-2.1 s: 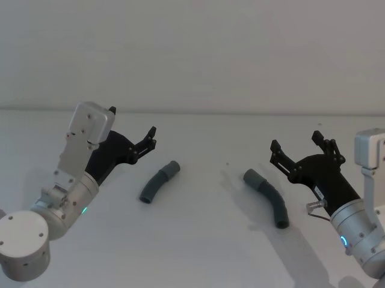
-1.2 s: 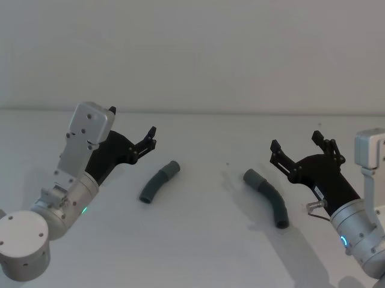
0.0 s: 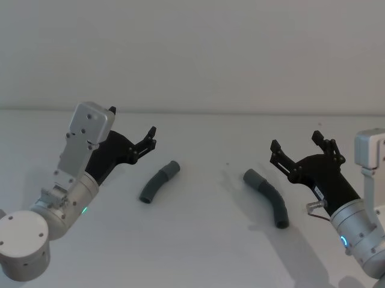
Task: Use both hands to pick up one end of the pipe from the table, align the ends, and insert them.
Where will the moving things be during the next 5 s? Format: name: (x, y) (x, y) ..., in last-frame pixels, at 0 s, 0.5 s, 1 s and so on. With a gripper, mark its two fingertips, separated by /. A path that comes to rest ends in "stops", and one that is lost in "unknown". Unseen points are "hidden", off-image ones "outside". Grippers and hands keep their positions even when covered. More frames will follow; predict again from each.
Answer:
left gripper: (113, 107)/(154, 127) (113, 107)/(154, 127) (113, 107)/(154, 127) (113, 107)/(154, 127) (113, 107)/(154, 127) (113, 107)/(154, 127) (113, 107)/(154, 127) (115, 109)/(156, 130) (124, 124)/(162, 145) (132, 139)/(167, 161) (138, 149)/(169, 171)

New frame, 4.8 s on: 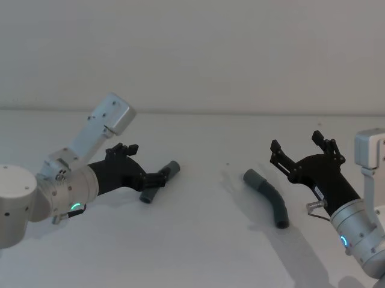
left gripper: (137, 146)/(168, 169) (140, 152)/(170, 174) (144, 157)/(173, 179) (147, 159)/(176, 181) (150, 160)/(177, 182) (154, 158)/(180, 181) (156, 158)/(182, 181) (155, 161)/(182, 183) (157, 164)/(180, 183) (160, 167)/(176, 180) (161, 168)/(175, 180)

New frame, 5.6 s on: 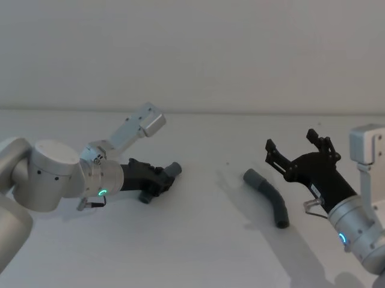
right gripper: (269, 140)/(310, 130) (268, 154)/(308, 144) (266, 168)/(305, 158) (264, 177)/(302, 168) (262, 186)/(300, 176) (260, 195)/(297, 184) (255, 199)/(291, 188) (252, 199)/(288, 189) (252, 198)/(288, 189) (258, 197)/(282, 190) (264, 196)/(277, 191)

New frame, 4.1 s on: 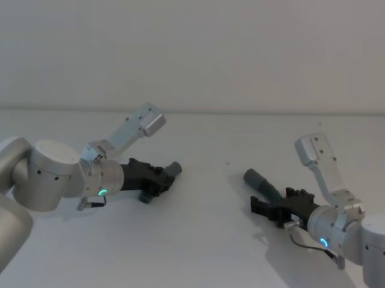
gray hose with white connector: (162, 179) (162, 179) (162, 179) (161, 174) (161, 162) (163, 157) (165, 163) (168, 170) (171, 179) (175, 187) (175, 190)
gray hose with wide socket: (270, 194) (269, 194) (269, 194) (269, 188) (267, 173) (265, 168) (262, 177) (261, 187) (262, 198) (262, 206) (261, 207)
left gripper: (162, 169)/(173, 179) (162, 169)/(173, 179) (162, 169)/(173, 179) (162, 165)/(173, 175) (163, 152)/(173, 164) (167, 146)/(175, 160) (170, 152)/(176, 167) (174, 160)/(178, 176) (178, 169)/(180, 185) (182, 176)/(182, 193) (182, 179)/(182, 197)
right gripper: (252, 197)/(288, 189) (260, 196)/(281, 190) (265, 196)/(277, 191) (265, 190)/(277, 185) (263, 175)/(276, 170) (261, 171)/(273, 164) (260, 184)/(268, 172) (261, 195)/(266, 181) (262, 205)/(266, 191) (263, 213)/(266, 198) (262, 214)/(265, 199)

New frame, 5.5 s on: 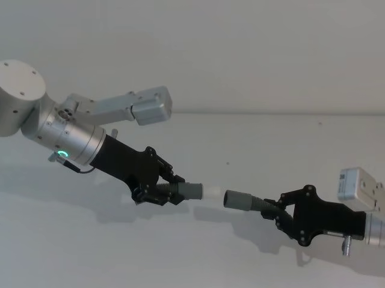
gray hose with wide socket: (260, 207) (258, 207) (257, 206) (256, 205) (255, 204) (253, 203) (251, 204) (250, 205) (250, 204) (248, 203) (247, 201)
right gripper: (262, 214)/(265, 200) (260, 214)/(263, 199) (259, 214)/(262, 199) (258, 213)/(261, 198) (257, 212)/(260, 197) (255, 211)/(258, 196) (253, 212)/(256, 197) (252, 213)/(255, 198) (251, 212)/(254, 197) (250, 210)/(253, 195) (249, 209)/(252, 194)

